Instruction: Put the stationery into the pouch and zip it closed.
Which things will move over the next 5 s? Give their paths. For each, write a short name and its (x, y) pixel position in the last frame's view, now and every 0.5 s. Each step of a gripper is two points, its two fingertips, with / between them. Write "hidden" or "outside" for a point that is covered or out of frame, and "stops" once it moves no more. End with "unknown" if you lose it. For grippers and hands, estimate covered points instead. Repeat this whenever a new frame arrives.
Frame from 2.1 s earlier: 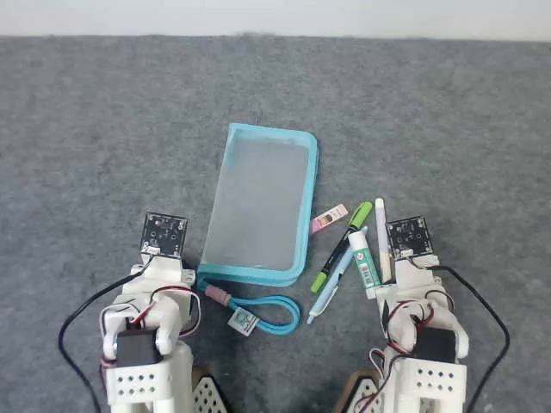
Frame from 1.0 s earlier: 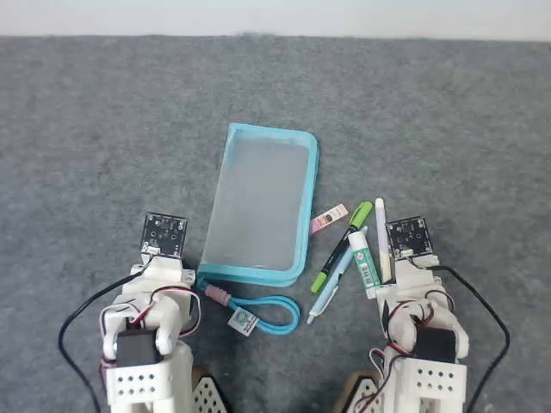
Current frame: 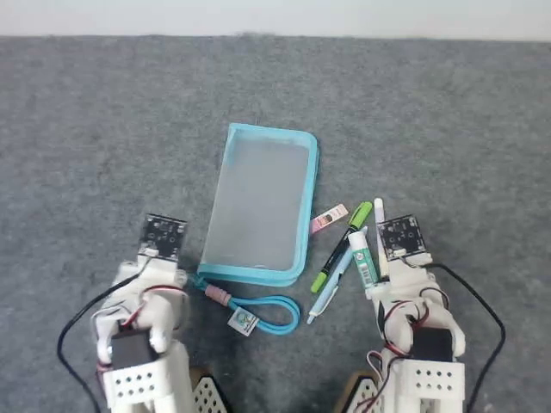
blue mesh zipper pouch: (260, 205) (260, 205) (260, 205) (255, 193) (247, 170) (245, 162) (245, 162) (246, 161) (246, 161) (248, 161) (252, 161)
left gripper: (162, 270)/(170, 271) (144, 275)/(153, 275) (127, 279)/(136, 280) (116, 282)/(127, 282) (116, 282)/(127, 282) (116, 282)/(127, 282) (117, 282)/(127, 282) (118, 280)/(129, 280) (120, 278)/(131, 278) (135, 268)/(149, 270) (172, 247)/(194, 253)
right gripper: (388, 273)/(396, 271) (335, 276)/(342, 273) (281, 280)/(287, 275) (261, 265)/(267, 260) (281, 232)/(288, 227) (265, 238)/(275, 230) (239, 262)/(251, 251) (240, 254)/(250, 245) (241, 246)/(249, 239) (246, 242)/(252, 236) (254, 243)/(261, 237)

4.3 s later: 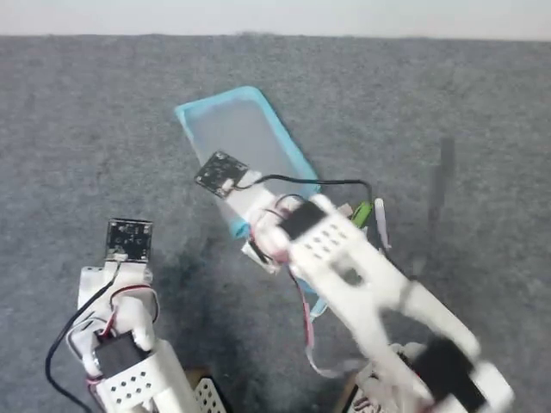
blue mesh zipper pouch: (246, 161) (251, 161) (255, 162) (260, 161) (274, 160) (303, 179) (306, 178) (279, 174) (253, 169) (236, 170) (224, 171)
left gripper: (121, 277)/(132, 277) (157, 256)/(176, 260) (194, 234)/(220, 242) (218, 214)/(253, 223) (193, 201)/(238, 202) (190, 199)/(229, 201) (207, 205)/(240, 214) (194, 204)/(215, 210) (180, 204)/(191, 206) (170, 204)/(177, 205) (162, 204)/(169, 205)
right gripper: (242, 242)/(249, 236) (251, 242)/(257, 236) (260, 243)/(266, 237) (267, 243)/(273, 237) (272, 242)/(278, 236) (283, 240)/(289, 234) (269, 237)/(275, 231) (291, 231)/(297, 225) (312, 225)/(318, 218) (322, 225)/(329, 218) (351, 232)/(365, 227)

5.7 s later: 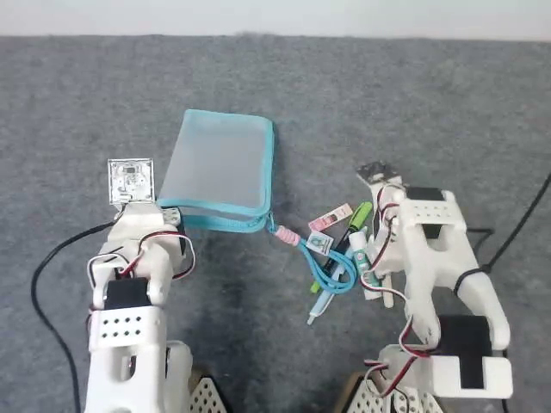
blue mesh zipper pouch: (220, 171) (221, 171) (229, 164) (235, 160) (238, 159) (241, 152) (233, 151) (232, 157) stops
pale lavender pen: (384, 250) (381, 254) (366, 232) (338, 218) (290, 218) hidden (214, 153) (208, 151) stops
green and black highlighter: (341, 247) (338, 250) (334, 255) (331, 259) stops
left gripper: (158, 204)/(165, 205) (160, 204)/(167, 205) (167, 191)/(173, 191) (173, 183)/(180, 183) (178, 184)/(185, 184) (195, 188)/(202, 188) (195, 187)/(201, 188) (176, 186)/(183, 187) stops
right gripper: (373, 256)/(393, 253) (377, 256)/(387, 253) (366, 240)/(375, 235) (342, 230)/(349, 223) (296, 228)/(302, 220) (266, 177)/(273, 171) (236, 172)/(253, 159) (300, 195)/(319, 186) (355, 268)/(375, 261) (333, 257)/(349, 249) (312, 247)/(324, 237)

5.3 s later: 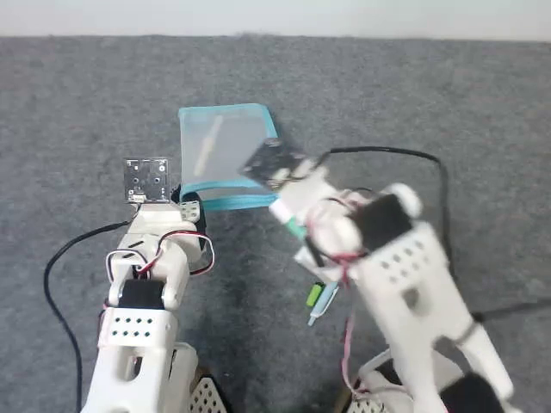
blue mesh zipper pouch: (232, 157) (237, 157) (254, 160) (247, 158) (238, 159) (213, 162) (187, 162) (164, 159) (173, 156) (183, 153) (184, 152)
pale lavender pen: (208, 151) (212, 150) (231, 154) (221, 151) (212, 148) (187, 151) (159, 152) (131, 151) (141, 149) (154, 147) (157, 147)
green and white glue stick: (300, 233) hidden hidden (231, 139) (233, 134) (218, 134) (191, 134) (160, 132) (164, 130) (170, 129) (171, 128)
light blue pen: (337, 276) (337, 276) (337, 276) (337, 276) (337, 276) (337, 276) (337, 272) (338, 266) (383, 233) (385, 237) hidden
left gripper: (176, 186)/(183, 187) (187, 188)/(194, 189) (202, 190)/(209, 191) (199, 190)/(206, 190) (183, 187)/(190, 188) (151, 186)/(158, 186) (126, 186)/(133, 185) (108, 187)/(114, 186) (121, 185)/(128, 184) (140, 186)/(147, 186) (144, 186)/(151, 186)
right gripper: (299, 241)/(309, 230) (256, 216)/(267, 207) (254, 194)/(266, 185) (256, 179)/(273, 169) (316, 189)/(335, 182) (340, 230)/(359, 224) (343, 247)/(358, 243) (343, 246)/(353, 245) (377, 206)/(387, 205) (366, 216)/(383, 214) (345, 227)/(362, 225)

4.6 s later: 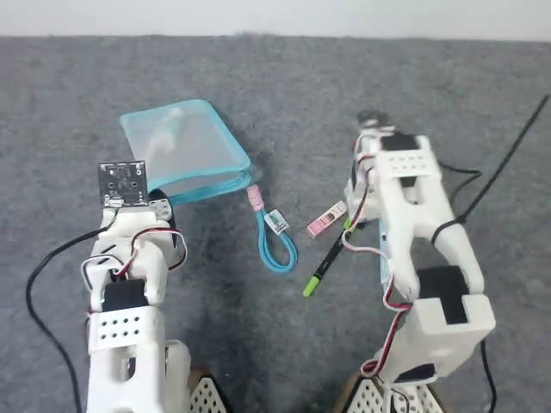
blue mesh zipper pouch: (184, 152) (184, 152) (186, 152) (187, 152) (204, 151) (210, 151) (212, 151) (212, 151) (212, 151) (214, 151) (238, 155)
pale lavender pen: (157, 147) (157, 147) (158, 147) (159, 147) (173, 146) (179, 146) (181, 145) (181, 145) (181, 145) (183, 147) (208, 149)
green and white glue stick: (171, 128) (171, 128) (172, 128) (173, 128) (191, 127) (197, 127) (200, 127) (200, 127) (200, 127) (202, 128) (229, 130)
light blue pen: (383, 240) hidden hidden (383, 240) hidden (386, 240) (386, 240) (386, 239) (386, 238) (387, 235) (374, 222)
green and black highlighter: (334, 250) (334, 250) (349, 246) (363, 242) (369, 241) (369, 241) (370, 241) (371, 241) (373, 241) (371, 242) (369, 244)
small pink lead case: (327, 219) (327, 219) (327, 219) (327, 219) (328, 219) (334, 222) (341, 222) (351, 219) (360, 217) stops
left gripper: (144, 186)/(151, 186) (144, 186)/(151, 186) (146, 186)/(152, 186) (147, 186)/(154, 186) (163, 186)/(169, 187) (166, 186)/(173, 187) (167, 186)/(174, 187) (167, 186)/(174, 187) (167, 186)/(174, 187) (171, 187)/(178, 188) (191, 189)/(198, 190)
right gripper: (362, 220)/(381, 219) (341, 229)/(357, 227) (346, 222)/(365, 219) (352, 215)/(373, 211) (328, 213)/(350, 208) (334, 216)/(349, 213) (346, 223)/(359, 221) (363, 232)/(377, 230) (380, 242)/(395, 239) (382, 237)/(393, 234) (370, 225)/(379, 220)

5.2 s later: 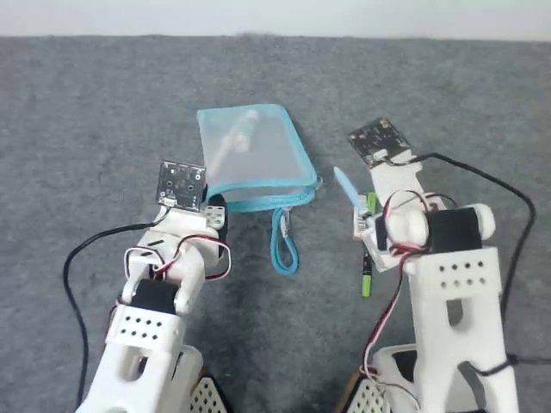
light blue pen: (365, 214) (336, 198) (306, 182) (277, 165) (273, 169) hidden hidden hidden hidden hidden (286, 219)
right gripper: (362, 218)/(370, 213) (332, 201)/(340, 195) (302, 184)/(310, 178) (272, 167)/(280, 161) (269, 170)/(276, 164) (277, 211)/(284, 205) (268, 213)/(275, 206) (255, 203)/(262, 196) (257, 205)/(264, 198) (263, 210)/(269, 203) (271, 213)/(278, 206)

